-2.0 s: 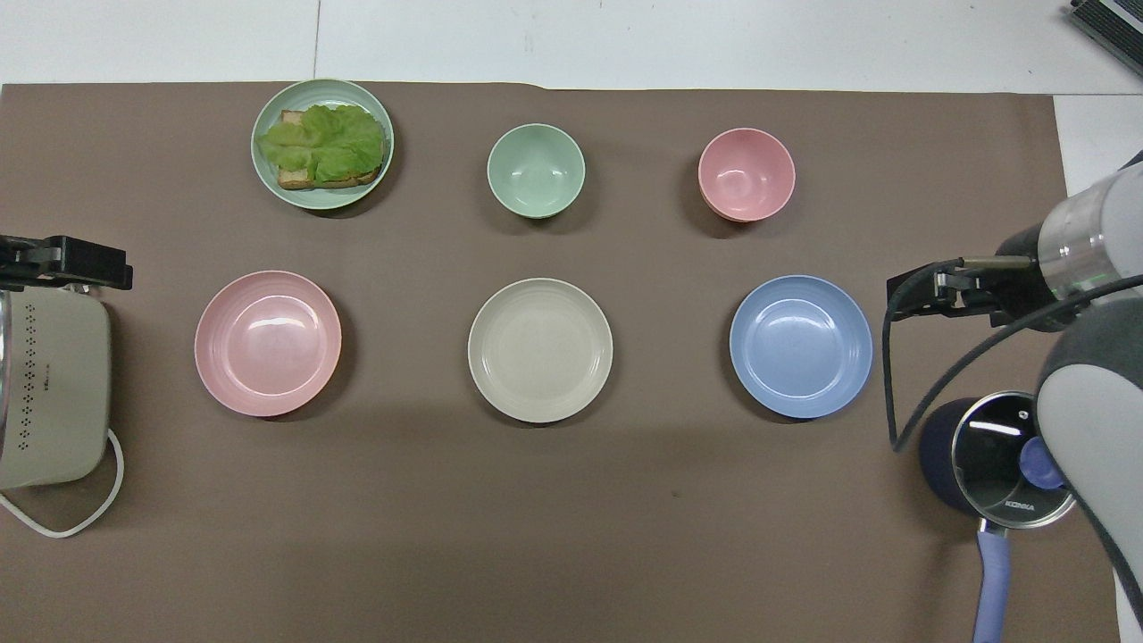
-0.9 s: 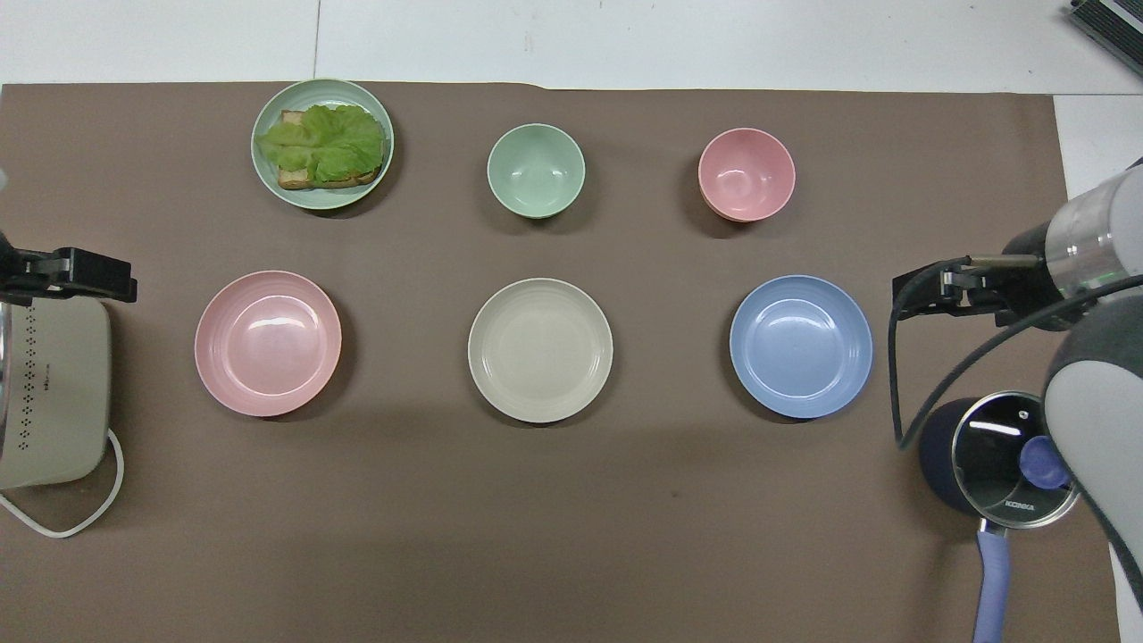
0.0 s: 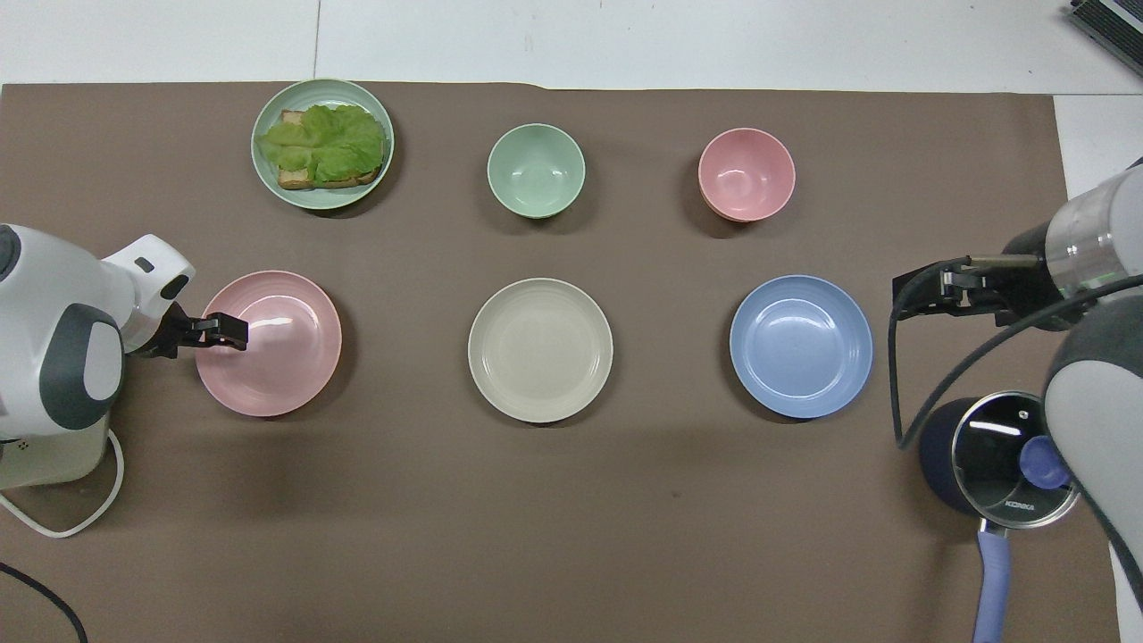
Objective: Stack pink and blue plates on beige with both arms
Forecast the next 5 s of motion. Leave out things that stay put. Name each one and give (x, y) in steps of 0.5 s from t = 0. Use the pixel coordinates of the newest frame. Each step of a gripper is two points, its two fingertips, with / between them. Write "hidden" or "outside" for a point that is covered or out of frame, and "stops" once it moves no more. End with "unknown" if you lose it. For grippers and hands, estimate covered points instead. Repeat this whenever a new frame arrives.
pink plate: (268, 343) (268, 343) (277, 341) (281, 337) (319, 315) (421, 321) (486, 340) (526, 351) (539, 350) stops
robot's left gripper: (244, 342)/(180, 351) (226, 351)/(206, 354) (214, 349)/(208, 350) (207, 343)/(203, 344) (260, 319)/(256, 321) (350, 331)/(346, 332) (422, 349)/(419, 350) (474, 357)/(462, 359) (471, 331)/(410, 344) (354, 298)/(289, 307) (241, 277)/(163, 282)
robot's right gripper: (998, 315)/(901, 309) (998, 315)/(901, 309) (1002, 315)/(905, 308) (1002, 315)/(906, 308) (1006, 315)/(910, 307) (1011, 315)/(915, 306) (1012, 315)/(915, 306) (1012, 315)/(915, 306) (1012, 315)/(915, 306) (1017, 303)/(922, 296) (974, 312)/(893, 311)

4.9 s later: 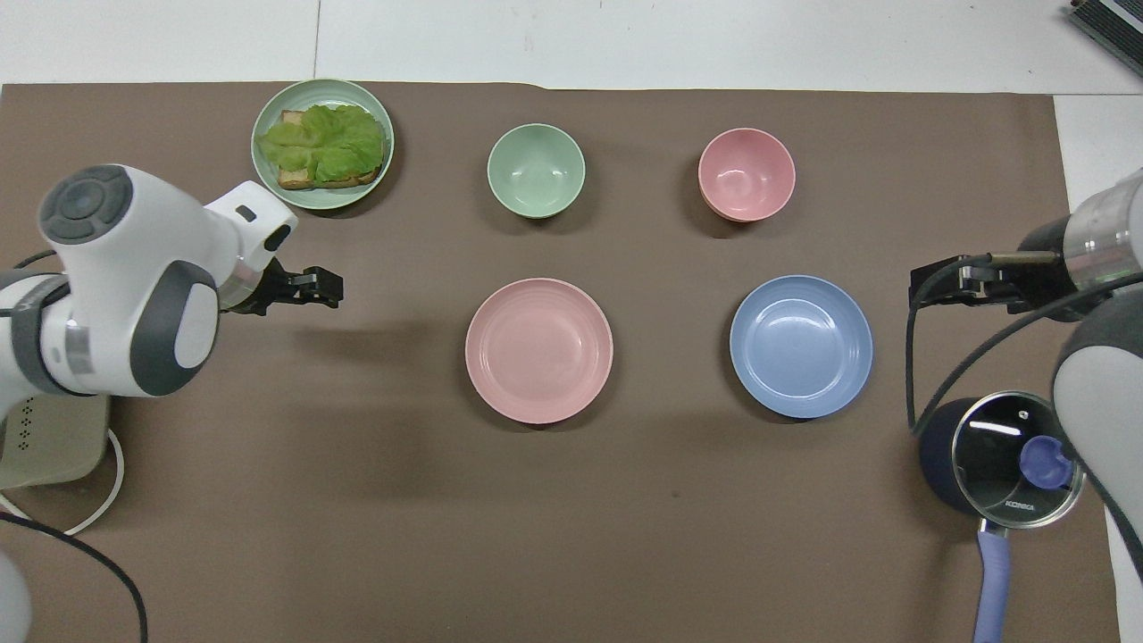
blue plate: (800, 347) (800, 347) (800, 347) (800, 347) (799, 346) (798, 344) (746, 340) (579, 337) (549, 347) stops
robot's left gripper: (264, 282)/(192, 289) (197, 268)/(107, 272) (167, 260)/(69, 264) stops
robot's right gripper: (992, 309)/(908, 308) (918, 320)/(849, 320) (908, 329)/(849, 330) (896, 336)/(843, 336) (874, 335)/(859, 335) (870, 334)/(867, 334) (757, 317)/(753, 317) (645, 333)/(642, 333) (623, 340)/(619, 340) (632, 338)/(608, 339) (658, 328)/(595, 326)

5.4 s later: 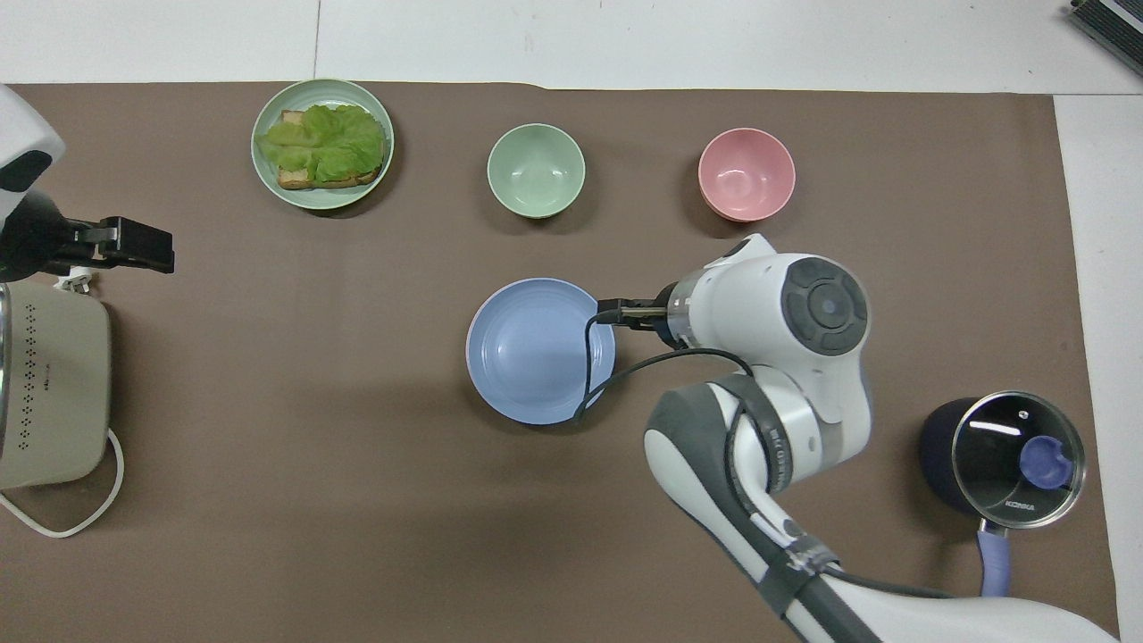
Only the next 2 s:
robot's right gripper: (770, 298)/(702, 287) (910, 304)/(830, 287) (1021, 307)/(921, 295) stops

